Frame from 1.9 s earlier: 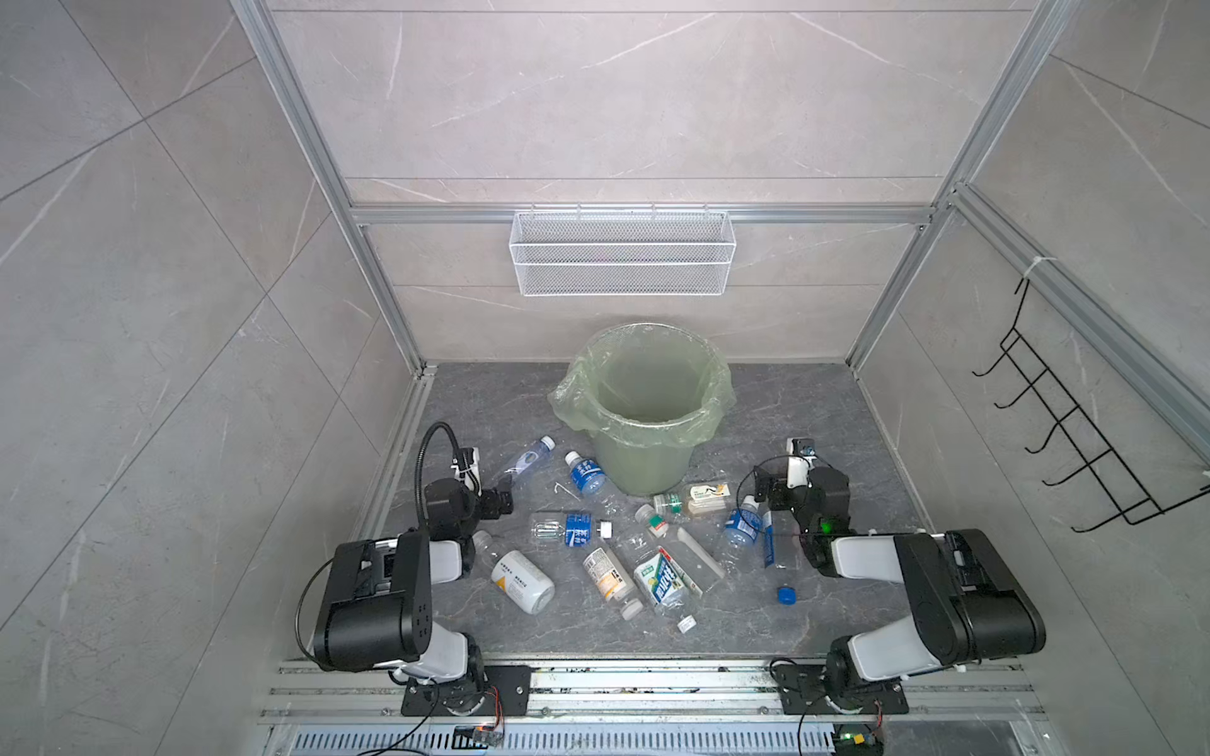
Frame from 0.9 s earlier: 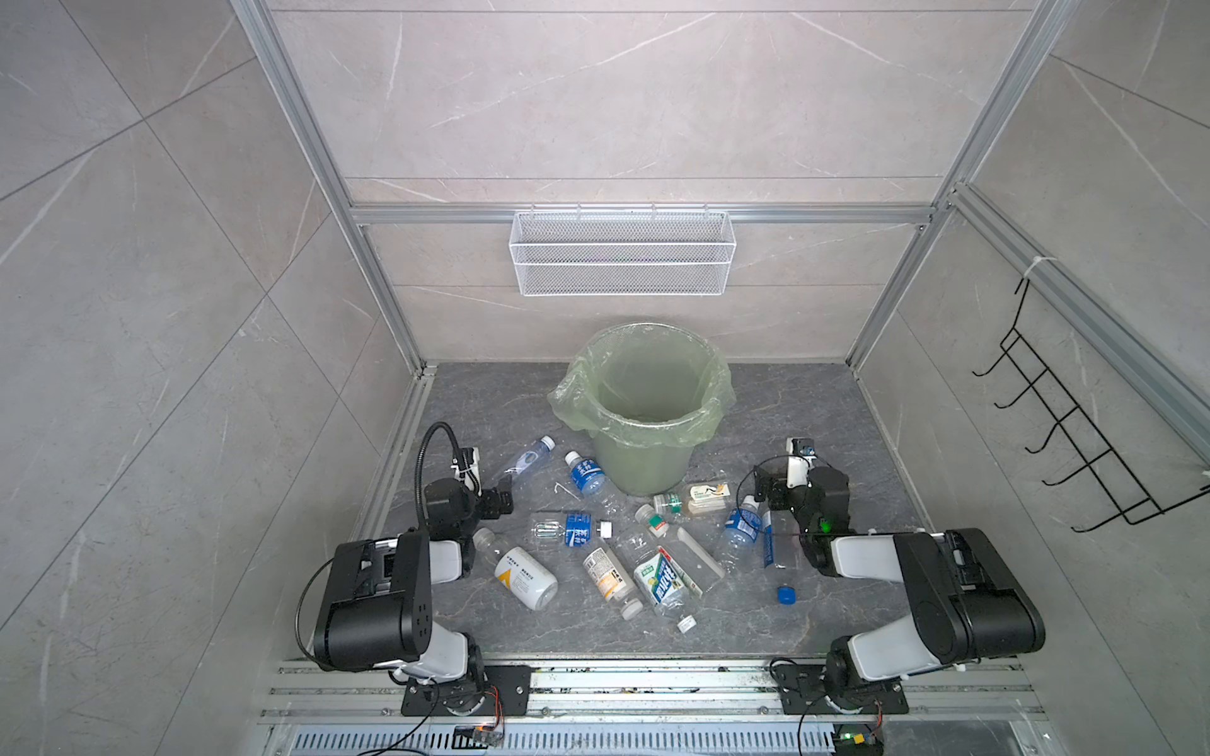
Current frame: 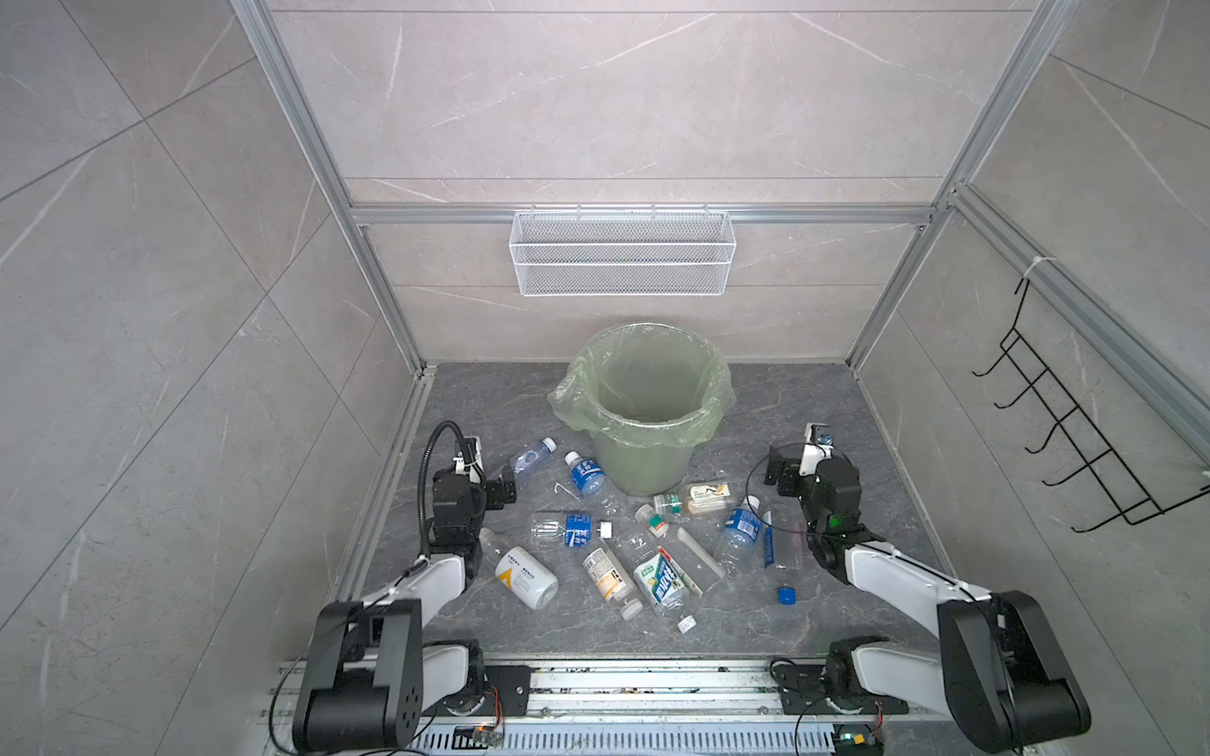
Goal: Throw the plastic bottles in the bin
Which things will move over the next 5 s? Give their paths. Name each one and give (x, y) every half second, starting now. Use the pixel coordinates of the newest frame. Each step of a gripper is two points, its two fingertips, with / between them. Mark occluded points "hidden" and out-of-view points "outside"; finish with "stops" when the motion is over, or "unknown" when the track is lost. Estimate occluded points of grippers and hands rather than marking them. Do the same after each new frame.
clear bottle with blue cap: (781, 552) (781, 552) (781, 552) (781, 552) (781, 552) (779, 550) (785, 544) (791, 508) (783, 430) (679, 347) (653, 398)
left gripper: (512, 469)/(516, 497) (522, 446)/(529, 476) (543, 476)/(549, 506) (554, 506)/(555, 538) (558, 524)/(558, 558) (559, 529)/(559, 563) (560, 529)/(560, 563) (560, 531)/(560, 565) (561, 533)/(561, 567) (562, 524)/(562, 558) (557, 517)/(560, 549)
right gripper: (769, 452)/(766, 482) (783, 418)/(771, 446) (772, 466)/(766, 494) (769, 502)/(782, 526) (765, 526)/(792, 543) (762, 535)/(793, 544) (769, 539)/(800, 541) (779, 499)/(808, 511) (772, 426)/(802, 438) (697, 304)/(708, 330) (713, 322)/(727, 359)

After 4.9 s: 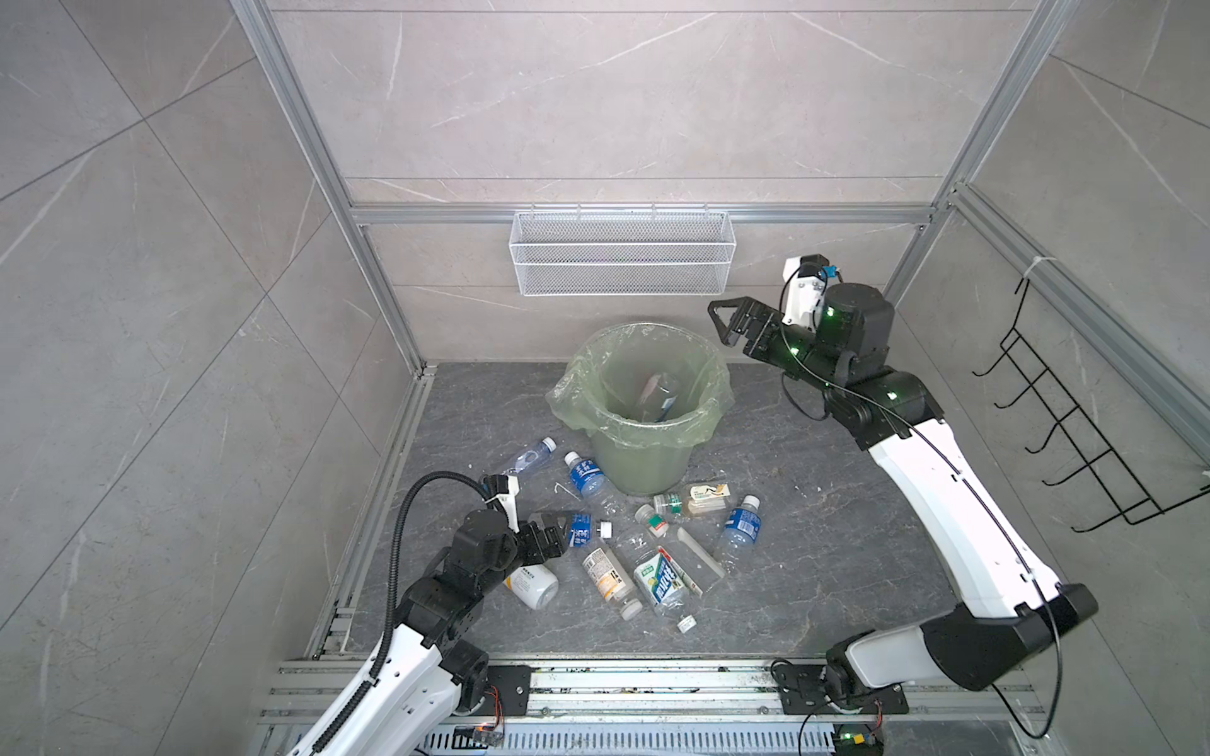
bottle with white and yellow label: (520, 573) (520, 573) (520, 573) (519, 574) (518, 575) (520, 553) (527, 526) (565, 433) (623, 390) (643, 414) (647, 420)
left gripper: (562, 518)/(563, 550) (539, 515)/(548, 543) (522, 535)/(542, 553) (507, 563)/(542, 562) (503, 575)/(539, 565) (506, 561)/(541, 549) (513, 540)/(547, 527) (552, 446)/(586, 438) (631, 347)/(631, 367) (627, 358)/(614, 394) (593, 417)/(585, 453)
right gripper: (711, 304)/(726, 342) (720, 394)/(732, 424) (728, 454)/(738, 482) (731, 474)/(741, 502) (732, 476)/(741, 505) (733, 480)/(742, 508) (733, 481)/(742, 510) (731, 479)/(740, 507) (731, 478)/(741, 507) (737, 490)/(736, 519) (735, 500)/(730, 529)

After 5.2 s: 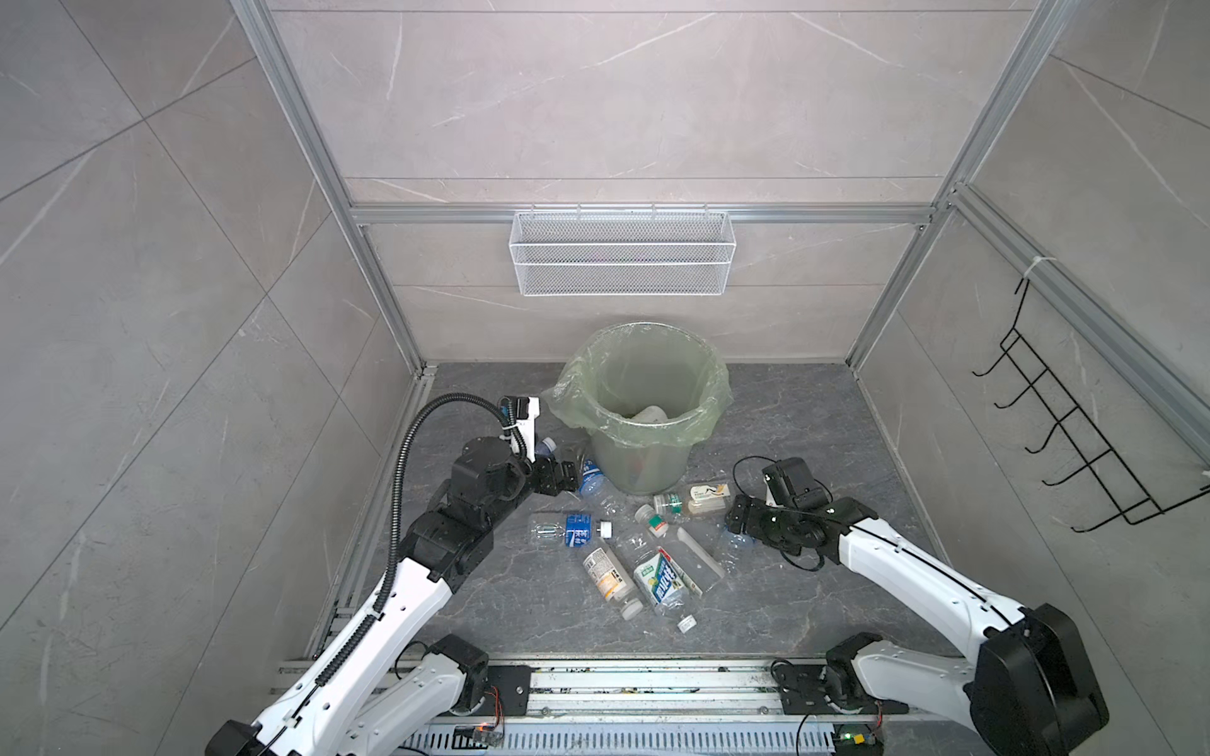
blue-label bottle with white cap: (739, 533) (739, 533) (739, 533) (739, 533) (740, 532) (744, 527) (748, 510) (751, 481) (730, 399) (688, 400) (673, 408)
left gripper: (580, 448)/(575, 482) (577, 486)/(573, 518) (579, 502)/(574, 534) (585, 509)/(577, 541) (586, 511)/(577, 544) (585, 513)/(577, 548) (584, 514)/(577, 550) (584, 514)/(577, 550) (583, 515)/(576, 551) stops
right gripper: (732, 503)/(728, 531) (730, 507)/(728, 533) (726, 515)/(734, 537) (722, 526)/(748, 541) (724, 530)/(752, 541) (728, 528)/(756, 537) (730, 514)/(761, 522) (731, 484)/(764, 495) (712, 395)/(745, 405) (690, 349)/(704, 378) (694, 372)/(701, 408)

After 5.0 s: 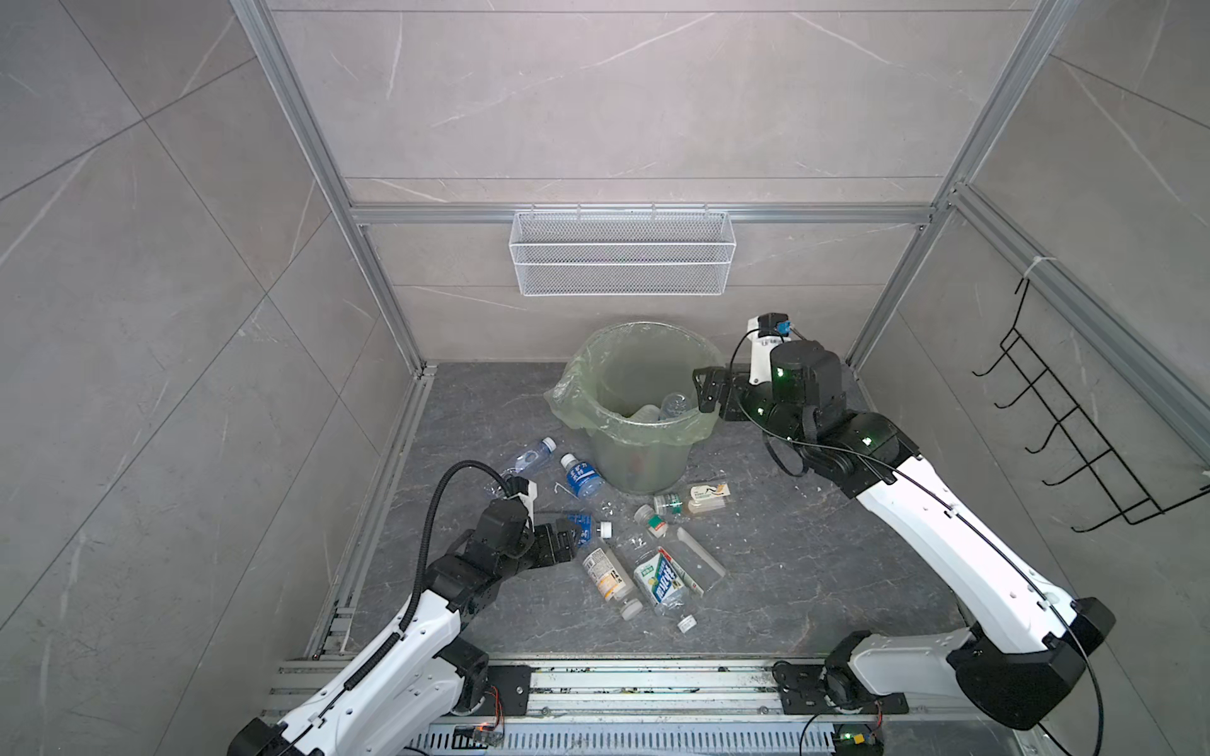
bottle with orange and white label: (611, 580) (611, 580) (611, 580) (611, 580) (611, 580) (608, 582) (602, 579) (590, 566) (571, 549) (570, 516) (605, 402)
left gripper: (575, 520)/(575, 554) (614, 539)/(613, 571) (624, 550)/(624, 584) (620, 550)/(622, 582) (616, 554)/(622, 582) (592, 581)/(623, 583) (587, 583)/(619, 583) (575, 575)/(607, 573) (557, 561)/(589, 554) (554, 535)/(586, 527) (589, 415)/(623, 410)
right gripper: (694, 372)/(701, 408) (717, 440)/(722, 472) (728, 476)/(734, 508) (730, 482)/(735, 512) (728, 482)/(734, 512) (726, 482)/(734, 512) stops

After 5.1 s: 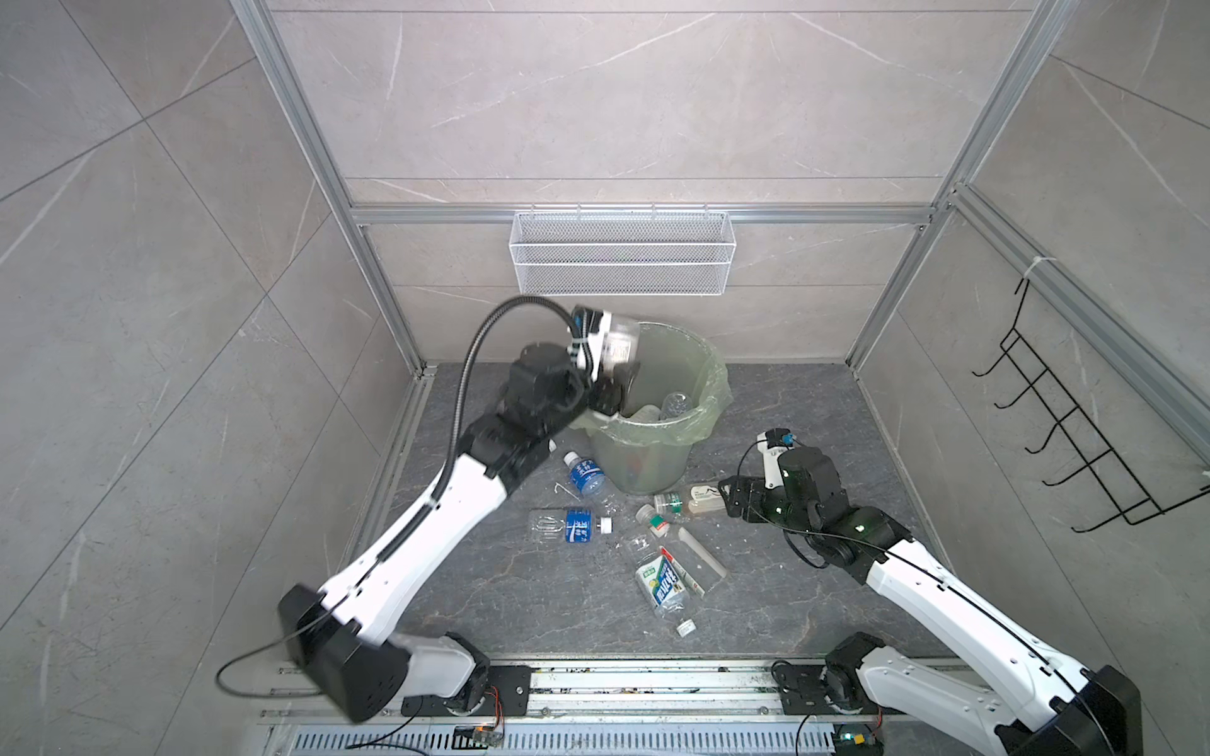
bottle with orange and white label: (616, 365) (677, 363) hidden hidden hidden hidden hidden hidden hidden hidden hidden
left gripper: (601, 374)/(635, 370) (656, 335)/(635, 369) (626, 378)/(605, 418) (598, 437)/(587, 473) (585, 468)/(579, 502) (577, 484)/(574, 517) (574, 493)/(571, 525) (573, 499)/(569, 531) stops
right gripper: (718, 484)/(728, 514) (722, 482)/(732, 516) (715, 491)/(728, 525) (686, 517)/(702, 548) (660, 537)/(677, 568) (637, 555)/(654, 587) (627, 564)/(644, 596) (624, 567)/(641, 599) (621, 575)/(640, 604) (618, 582)/(643, 607) (623, 584)/(650, 595)

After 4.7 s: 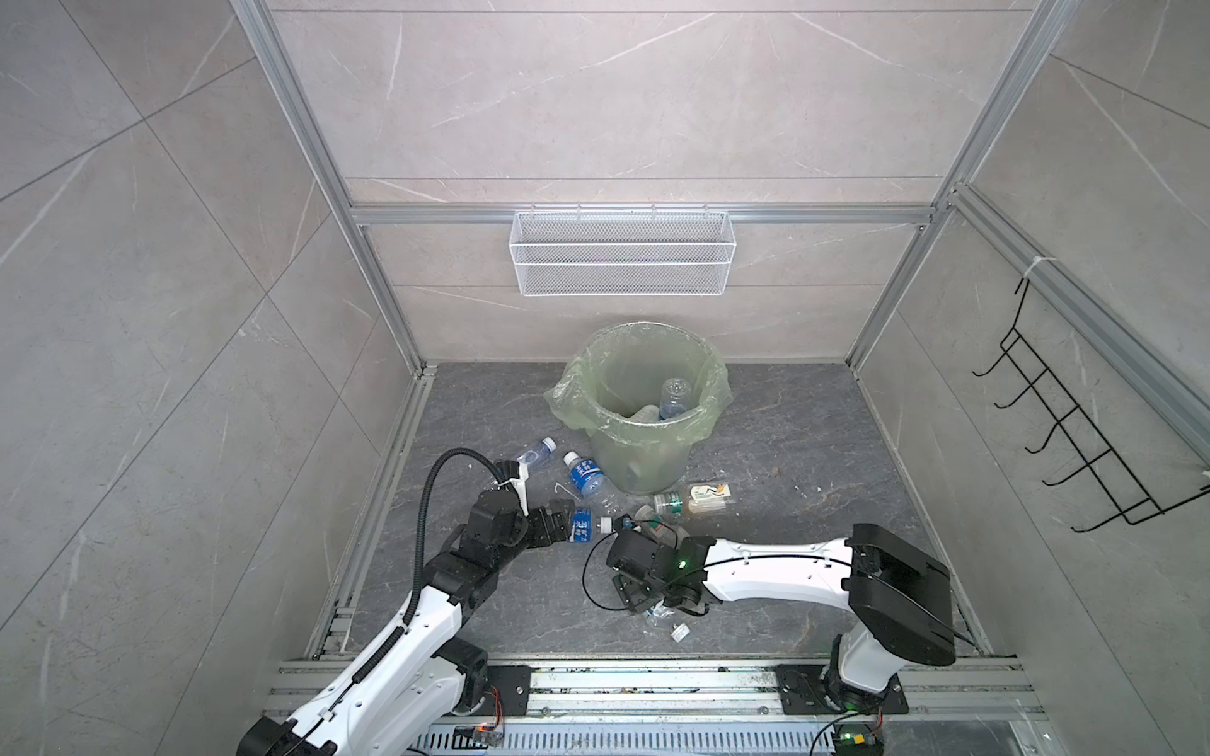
bottle with green, white and blue label: (648, 584) (650, 581) (654, 573) (673, 546) (688, 450) (658, 411) (625, 410) stops
left gripper: (573, 503)/(569, 535) (573, 503)/(569, 535) (574, 503)/(570, 535) (577, 503)/(573, 535) (579, 504)/(576, 535) (582, 505)/(577, 536) (581, 505)/(576, 537) (582, 499)/(576, 531) (582, 495)/(578, 526) (583, 508)/(580, 538) (588, 526)/(585, 557)
right gripper: (620, 584)/(645, 605) (624, 584)/(653, 590) (633, 580)/(665, 574) (658, 554)/(690, 546) (667, 448)/(704, 448) (659, 351)/(676, 378) (665, 340)/(671, 383) (683, 407)/(694, 447) (690, 471)/(706, 507) (691, 493)/(708, 528) (689, 493)/(706, 529)

